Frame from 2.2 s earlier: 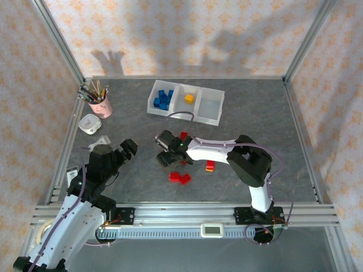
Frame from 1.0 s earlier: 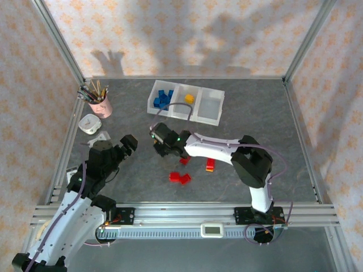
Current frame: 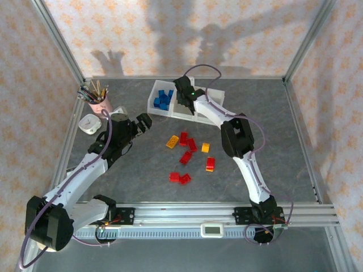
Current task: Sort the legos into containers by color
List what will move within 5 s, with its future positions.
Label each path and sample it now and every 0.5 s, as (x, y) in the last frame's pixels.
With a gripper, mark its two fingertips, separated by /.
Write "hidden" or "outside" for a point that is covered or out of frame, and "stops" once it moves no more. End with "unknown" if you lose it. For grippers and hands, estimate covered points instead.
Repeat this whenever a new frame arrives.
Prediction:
long yellow lego brick: (172, 142) (172, 142) hidden hidden hidden hidden hidden hidden hidden (182, 101) (182, 101)
long red lego brick: (183, 139) (183, 139) hidden hidden hidden (191, 131) stops
robot's left gripper: (131, 128)/(147, 118) (131, 125)/(146, 116) (128, 136)/(143, 127) (124, 144)/(139, 135) (122, 146)/(138, 136) (122, 146)/(137, 136) (125, 147)/(140, 137) (133, 138)/(148, 129) (135, 132)/(150, 124) (139, 132)/(154, 124) (151, 142)/(166, 137)
robot's right gripper: (183, 97)/(190, 97) (180, 101)/(192, 101) (171, 129)/(185, 128) (164, 139)/(178, 140) (161, 138)/(174, 139) (165, 139)/(171, 139) (166, 134)/(172, 133) (181, 105)/(187, 105) (179, 97)/(188, 97) (189, 102)/(202, 103) (205, 138)/(220, 140)

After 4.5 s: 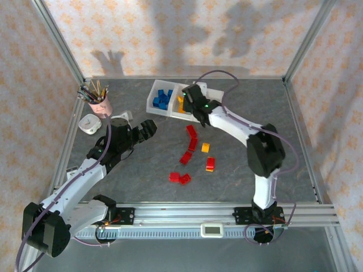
small yellow lego brick: (205, 147) (205, 147) (205, 147) hidden hidden hidden hidden (183, 104) stops
robot's left gripper: (138, 132)/(153, 124) (151, 142)/(166, 137) (151, 143)/(166, 137) (149, 141)/(165, 136) (139, 128)/(155, 121) (139, 124)/(155, 117) (141, 123)/(156, 117) (153, 142)/(169, 138) (155, 146)/(170, 141) stops
robot's right gripper: (189, 102)/(201, 103) (205, 138)/(220, 139) (201, 144)/(212, 145) (202, 138)/(207, 139) (186, 107)/(192, 107) (180, 96)/(189, 96) (189, 103)/(203, 103) (207, 138)/(224, 141) (205, 158)/(219, 159) (208, 160)/(216, 161) (208, 157)/(213, 157)

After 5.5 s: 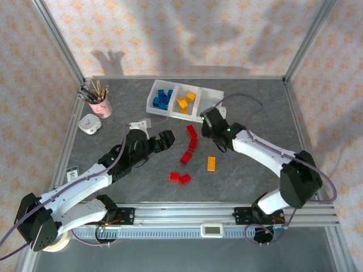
long red lego brick: (191, 131) (191, 131) (191, 131) (191, 131) hidden hidden hidden hidden hidden (205, 110) hidden
robot's left gripper: (156, 138)/(172, 133) (151, 130)/(168, 124) (148, 127)/(164, 120) (144, 131)/(160, 124) (139, 142)/(154, 134) (137, 144)/(153, 136) (138, 144)/(153, 136) (140, 143)/(155, 135) (149, 133)/(164, 126) (152, 129)/(168, 122) (152, 128)/(168, 121)
robot's right gripper: (207, 127)/(213, 128) (206, 102)/(212, 103) (201, 99)/(213, 100) (198, 109)/(213, 111) (182, 131)/(198, 131) (183, 128)/(197, 127) (186, 130)/(192, 129) (187, 124)/(191, 123) (202, 97)/(207, 98) (203, 100)/(212, 101) (206, 102)/(218, 105)

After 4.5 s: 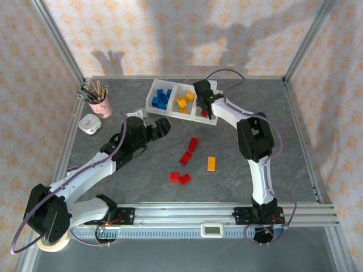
long red lego brick: (193, 144) (193, 144) (193, 144) (193, 144) (193, 144) (193, 143) hidden hidden hidden (208, 107) (208, 107)
robot's left gripper: (152, 129)/(168, 122) (152, 127)/(168, 121) (146, 140)/(161, 134) (144, 144)/(158, 136) (144, 144)/(158, 137) (146, 145)/(161, 138) (153, 135)/(168, 128) (159, 129)/(174, 123) (158, 126)/(173, 120) (149, 136)/(164, 130) (146, 141)/(160, 135)
robot's right gripper: (203, 100)/(212, 101) (206, 103)/(218, 105) (197, 133)/(211, 136) (188, 138)/(202, 140) (191, 139)/(199, 140) (191, 135)/(196, 136) (205, 100)/(209, 101) (206, 96)/(216, 98) (205, 101)/(217, 104) (190, 142)/(204, 144) (182, 153)/(194, 154)

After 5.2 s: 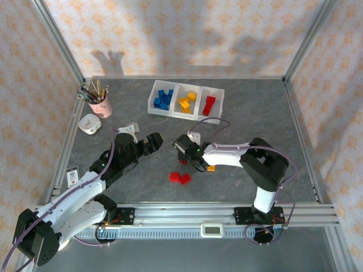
long red lego brick: (185, 158) (183, 156) (187, 134) (202, 104) stops
robot's left gripper: (146, 142)/(160, 136) (145, 142)/(160, 136) (147, 138)/(162, 133) (155, 129)/(170, 123) (156, 125)/(171, 119) (151, 130)/(166, 124) (142, 144)/(157, 137) (136, 149)/(151, 142) (134, 151)/(149, 144) (132, 152)/(147, 144) (130, 153)/(145, 145)
robot's right gripper: (183, 153)/(193, 154) (182, 149)/(187, 150) (185, 128)/(189, 129) (206, 96)/(210, 97) (204, 93)/(214, 95) (197, 116)/(211, 118) (179, 151)/(194, 151) (168, 170)/(183, 168) (167, 174)/(180, 172) (163, 175)/(175, 171) (167, 179)/(174, 175)

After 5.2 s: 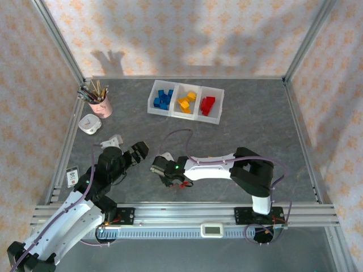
robot's left gripper: (130, 153)/(145, 145) (133, 148)/(148, 140) (145, 133)/(160, 126) (148, 129)/(164, 123) (143, 132)/(159, 126) (136, 144)/(151, 137) (133, 150)/(147, 142) (132, 151)/(147, 143) (131, 151)/(146, 143) (132, 149)/(148, 140) (140, 137)/(156, 129)
robot's right gripper: (167, 178)/(173, 175) (175, 143)/(181, 141) (207, 94)/(213, 95) (204, 91)/(216, 93) (189, 122)/(205, 122) (176, 159)/(192, 157) (171, 172)/(187, 171) (174, 182)/(186, 180) (177, 181)/(185, 179) (180, 154)/(188, 154) (201, 102)/(209, 103)

